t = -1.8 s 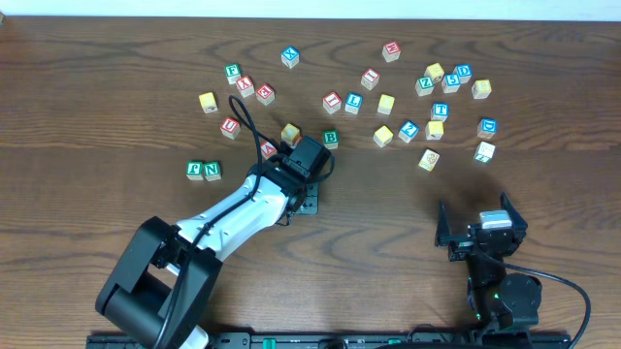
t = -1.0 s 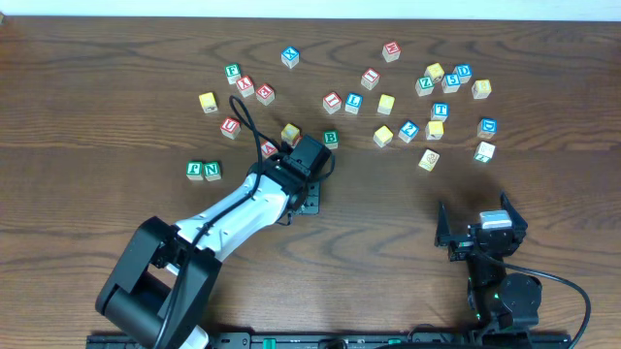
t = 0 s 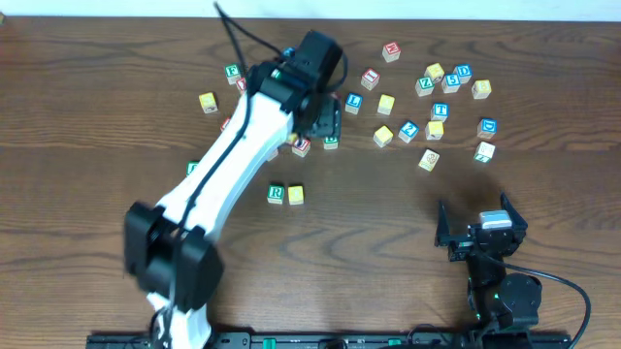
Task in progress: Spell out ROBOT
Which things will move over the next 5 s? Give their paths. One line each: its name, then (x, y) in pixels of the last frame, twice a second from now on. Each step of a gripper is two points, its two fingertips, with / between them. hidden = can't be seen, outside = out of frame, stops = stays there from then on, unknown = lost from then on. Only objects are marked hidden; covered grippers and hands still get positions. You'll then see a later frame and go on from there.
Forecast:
robot's left gripper: (293, 121)/(330, 123) (302, 134)/(335, 133) (315, 131)/(347, 129) (317, 131)/(348, 129) (318, 137)/(346, 135) (321, 137)/(343, 135) (321, 137)/(343, 136) (326, 137)/(338, 136) (328, 131)/(339, 131) (295, 132)/(308, 134) (298, 188)/(310, 191)

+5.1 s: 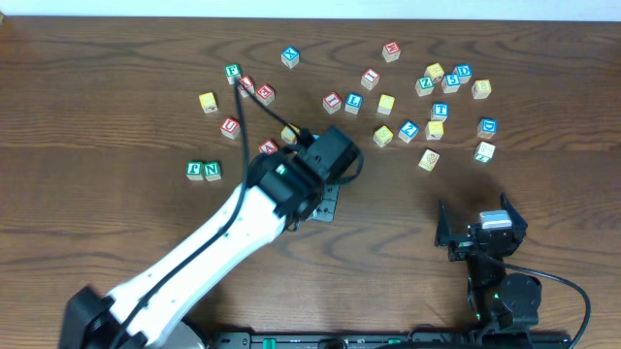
robot's left gripper: (305, 195)/(317, 198) (320, 193)/(331, 194) (318, 197)/(329, 197) (312, 199)/(322, 200) (311, 195)/(321, 196) (311, 194)/(320, 197) (302, 191)/(312, 193) (314, 194)/(324, 195) (310, 192)/(320, 193) (298, 188)/(308, 187) (299, 189)/(310, 189)

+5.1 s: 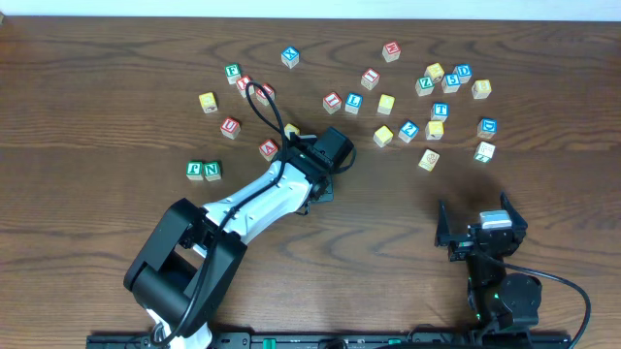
robot's left gripper: (300, 190)/(310, 189) (301, 190)/(311, 190) (301, 193)/(314, 192) (299, 195)/(317, 194) (299, 196)/(317, 195) (298, 185)/(321, 185) (215, 168)/(254, 168) (185, 173)/(241, 176) (193, 175)/(248, 181) (204, 176)/(254, 195) (182, 179)/(234, 192)
robot's right gripper: (442, 201)/(496, 194) (442, 201)/(496, 194) (442, 201)/(496, 194) (442, 201)/(496, 194) (442, 201)/(496, 194) (442, 201)/(496, 194) (442, 201)/(496, 194) (442, 201)/(496, 194) (445, 201)/(499, 194) (429, 201)/(482, 184) (412, 164)/(457, 140)

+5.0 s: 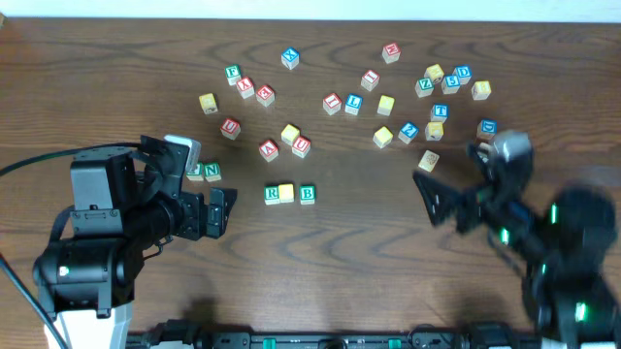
robot's right gripper: (416, 172)/(462, 147) (373, 126)/(415, 118) (360, 71)/(409, 75) (361, 80)/(404, 92) (370, 82)/(413, 93) (375, 89)/(413, 102) (375, 98)/(408, 110) (373, 101)/(405, 113) (383, 94)/(412, 105) (382, 100)/(408, 110) (384, 102)/(401, 109)

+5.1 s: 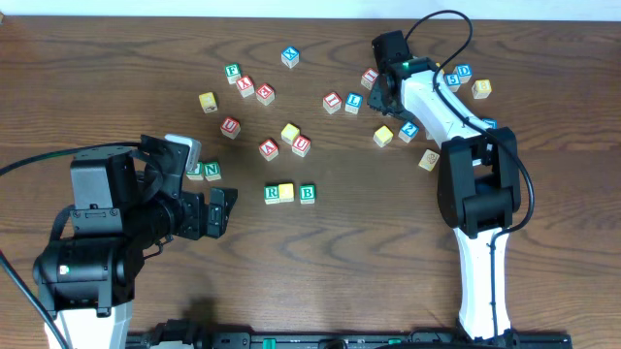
robot's right gripper: (384, 103)/(400, 109) (388, 106)/(396, 108) (390, 102)/(398, 104) (395, 110)/(405, 112) (357, 144)/(367, 144) (337, 180)/(346, 179) (325, 192)/(334, 191) (324, 193)/(333, 192) (329, 194)/(338, 194) (321, 197)/(329, 196) (319, 196)/(332, 195)

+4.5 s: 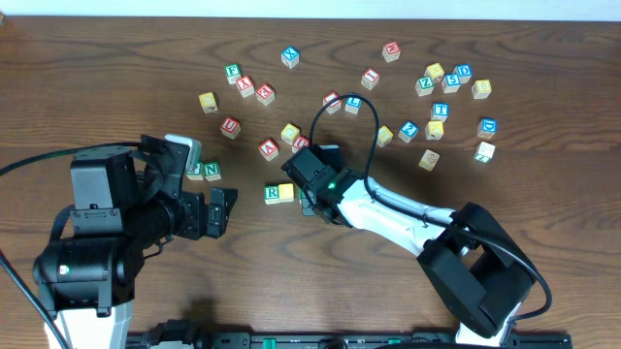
robot's right gripper: (321, 197)/(329, 196) (319, 196)/(332, 195) (318, 195)/(333, 193) (317, 171)/(335, 170) (387, 127)/(415, 134) (439, 123)/(465, 136) (436, 121)/(464, 132) (432, 104)/(460, 110) (428, 110)/(455, 116) (434, 117)/(456, 123) (439, 114)/(455, 118)

